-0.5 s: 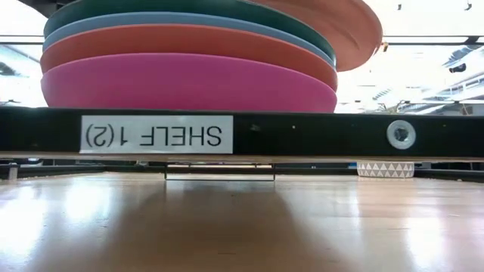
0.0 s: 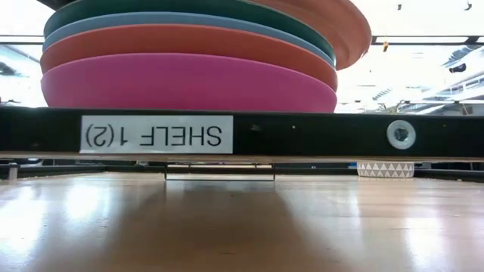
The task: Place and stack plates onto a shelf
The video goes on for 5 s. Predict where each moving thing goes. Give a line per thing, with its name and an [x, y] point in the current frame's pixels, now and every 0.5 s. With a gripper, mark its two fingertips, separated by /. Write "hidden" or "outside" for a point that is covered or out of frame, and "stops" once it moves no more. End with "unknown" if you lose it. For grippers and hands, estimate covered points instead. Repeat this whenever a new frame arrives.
robot's left gripper: outside/[239, 33] [246, 10]/[241, 30] [241, 24]/[237, 38] [208, 74]/[203, 85] [203, 89]/[199, 99] [205, 85]/[198, 101] [189, 88]/[180, 96] [192, 119]/[189, 125] [192, 103]/[189, 108] [188, 106]/[185, 111] [174, 108]/[170, 112]
robot's right gripper: [305, 62]/[305, 63] [299, 62]/[300, 64] [292, 42]/[293, 48] [302, 19]/[303, 23] [307, 11]/[307, 16] [308, 7]/[308, 12] outside/[316, 5] [293, 53]/[292, 55] [253, 94]/[253, 94] [266, 124]/[266, 123] [276, 93]/[275, 93]

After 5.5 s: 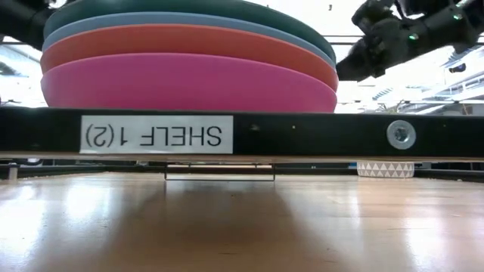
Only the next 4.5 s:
robot's left gripper: [154, 77]/[152, 75] [132, 69]/[129, 66] [124, 68]/[121, 65] [111, 70]/[106, 67] [108, 64]/[103, 58] stops
robot's right gripper: [317, 79]/[317, 79] [338, 82]/[338, 82] [355, 94]/[355, 94] [363, 84]/[363, 85] [366, 62]/[366, 62] stops

